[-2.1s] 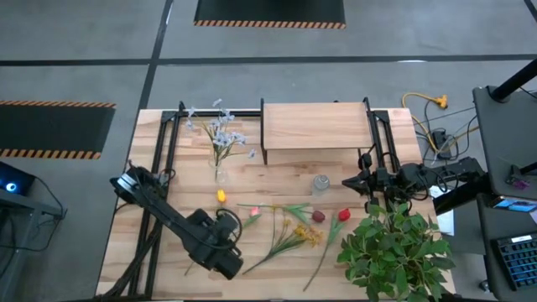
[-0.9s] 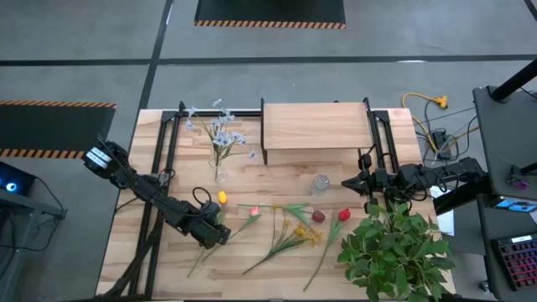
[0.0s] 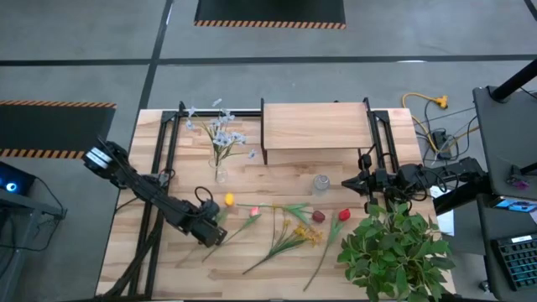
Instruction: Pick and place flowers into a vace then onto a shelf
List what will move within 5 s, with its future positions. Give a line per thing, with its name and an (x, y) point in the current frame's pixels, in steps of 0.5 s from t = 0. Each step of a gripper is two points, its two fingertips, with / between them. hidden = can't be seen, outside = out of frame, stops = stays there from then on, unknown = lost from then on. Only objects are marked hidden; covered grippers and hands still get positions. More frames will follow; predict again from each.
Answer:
yellow tulip: (209, 230) (216, 222) (211, 201) (207, 180) (206, 160) (208, 151) (212, 150) (216, 155) stops
robot's left gripper: (212, 229)/(212, 229) (223, 221)/(224, 222) (238, 213)/(238, 213) (215, 176)/(215, 176) (208, 154)/(208, 155) (210, 150)/(211, 151) (212, 151)/(212, 152) (207, 146)/(215, 155) (207, 149)/(215, 163) (219, 184)/(224, 201) (247, 224)/(252, 242)

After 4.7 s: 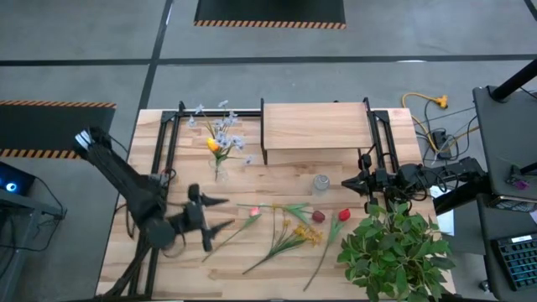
pink tulip: (236, 232) (236, 232) (236, 232) (236, 232) (235, 232) (235, 229) (236, 224) (231, 226) (226, 227) (226, 216) (225, 194)
dark purple tulip: (288, 210) (288, 210) (288, 210) (288, 210) (288, 210) (288, 209) (289, 209) (285, 212) (282, 219) (279, 235) (276, 234)
robot's left gripper: (230, 202)/(235, 220) (247, 227)/(254, 244) (237, 229)/(246, 242) (235, 223)/(244, 234) (234, 227)/(239, 233) (236, 228)/(236, 228) (236, 224)/(236, 224) (230, 225)/(230, 225) (221, 236)/(221, 236) (224, 218)/(224, 218) (227, 198)/(227, 198)

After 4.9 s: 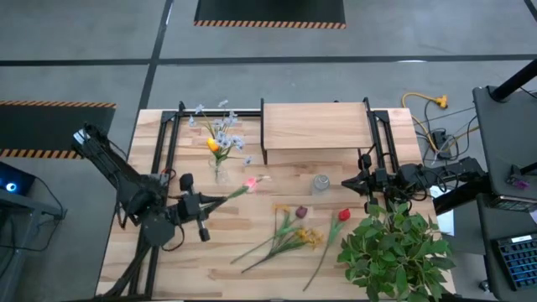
yellow tulip: (217, 157) (217, 157) (217, 157) (218, 157) (218, 157) (218, 157) (218, 156) (221, 152) (221, 145) stops
pink tulip: (227, 198) (216, 180) (206, 162) (201, 148) (213, 150) (218, 152) (223, 155) (226, 154) (225, 143) (226, 146) (227, 148)
pale blue flower sprig: (221, 138) (221, 138) (221, 138) (221, 138) (221, 138) (221, 138) (220, 138) (219, 136) (211, 136) stops
robot's left gripper: (227, 198)/(227, 198) (212, 194)/(212, 194) (204, 168)/(204, 168) (208, 149)/(208, 149) (216, 150)/(216, 150) (220, 150)/(220, 150) (226, 155)/(226, 155) (227, 153)/(227, 153) (219, 142)/(226, 152) (222, 150)/(230, 164) (219, 161)/(225, 177)

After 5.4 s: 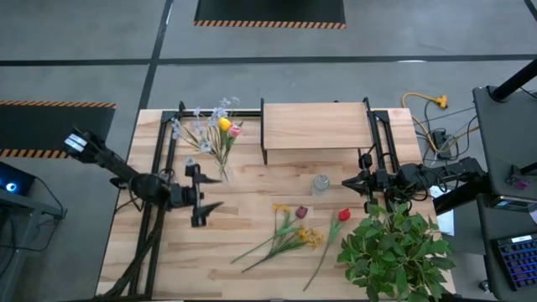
dark purple tulip: (276, 234) (276, 234) (276, 234) (276, 234) (276, 234) (276, 234) (276, 234) (276, 234) (277, 235) (278, 231) (284, 219)
robot's left gripper: (222, 183)/(224, 201) (243, 209)/(242, 228) (259, 223)/(258, 241) (264, 229)/(264, 246) (263, 230)/(264, 246) (263, 232)/(264, 247) (259, 236)/(261, 251) (257, 239)/(259, 254) (256, 242)/(257, 246) (254, 240)/(254, 240) (260, 224)/(260, 224)

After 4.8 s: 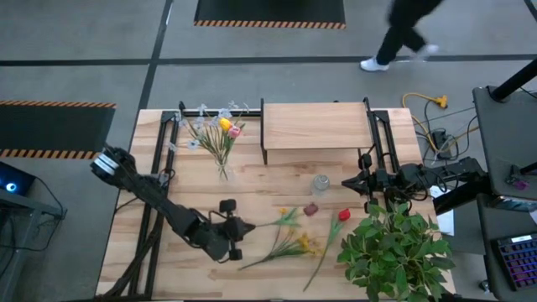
dark purple tulip: (279, 221) (291, 216) (300, 192) (310, 184) (309, 180) (306, 180) (308, 177) (310, 176) (318, 168) (332, 158) (341, 152)
robot's left gripper: (255, 227)/(255, 227) (267, 223)/(267, 223) (274, 202)/(274, 202) (285, 194)/(285, 194) (286, 189)/(286, 189) (286, 188)/(286, 188) (286, 186)/(286, 186) (286, 186)/(286, 186) (283, 183)/(285, 191) (271, 176)/(273, 190) (264, 176)/(266, 190)
robot's right gripper: (342, 183)/(342, 183) (342, 183)/(342, 183) (349, 184)/(347, 173) (354, 180)/(352, 165) (340, 177)/(339, 161) (309, 177)/(309, 160) (307, 184)/(306, 167) (306, 179)/(306, 169) (306, 169)/(306, 169) (322, 157)/(322, 157) (336, 150)/(336, 150)

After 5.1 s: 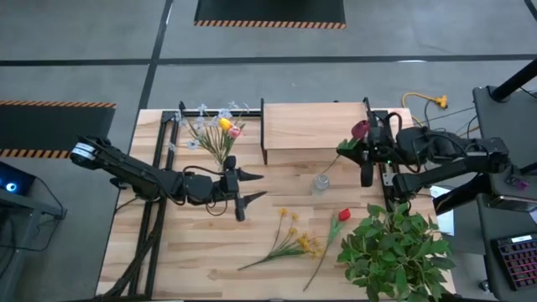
dark purple tulip: (342, 151) (338, 158) (329, 165) (320, 169) (314, 168) stops
robot's left gripper: (263, 177)/(266, 190) (263, 177)/(266, 191) (263, 177)/(266, 190) (263, 177)/(266, 190) (261, 179)/(264, 192) (260, 180)/(263, 193) (260, 180)/(263, 193) (262, 205)/(260, 218) (255, 231)/(253, 246) (267, 242)/(267, 255) (269, 252)/(270, 264)
robot's right gripper: (338, 151)/(338, 151) (334, 158)/(334, 158) (325, 167)/(325, 165) (333, 171)/(336, 161) (347, 177)/(348, 167) (347, 192)/(346, 182) (347, 213)/(344, 205) stops

